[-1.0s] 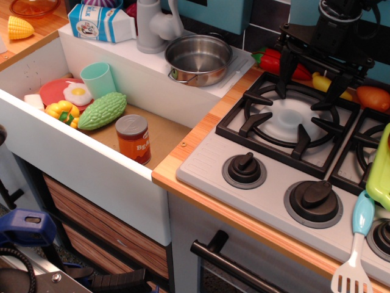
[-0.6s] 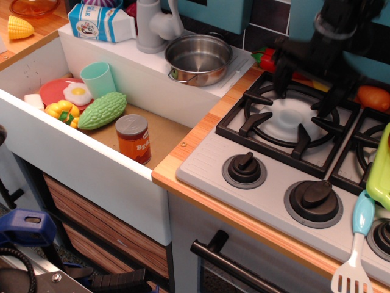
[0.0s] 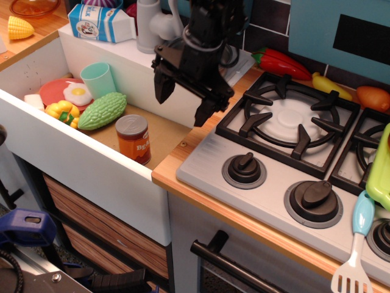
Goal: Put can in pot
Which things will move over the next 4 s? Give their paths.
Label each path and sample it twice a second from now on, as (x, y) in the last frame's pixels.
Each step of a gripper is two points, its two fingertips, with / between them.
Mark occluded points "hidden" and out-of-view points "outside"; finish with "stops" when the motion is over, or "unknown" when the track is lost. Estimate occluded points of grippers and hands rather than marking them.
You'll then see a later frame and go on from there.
orange can of beans: (133, 140) (133, 140) (133, 140) (133, 140) (133, 139) (143, 120) (176, 35) (195, 41) (190, 40)
black robot gripper: (161, 103)/(198, 126) (135, 103)/(169, 126) (113, 112)/(145, 132) (114, 122)/(146, 140) (113, 130)/(145, 146) (124, 105)/(157, 127) (160, 13)/(193, 46) (183, 22)/(208, 56) (179, 20)/(199, 55)

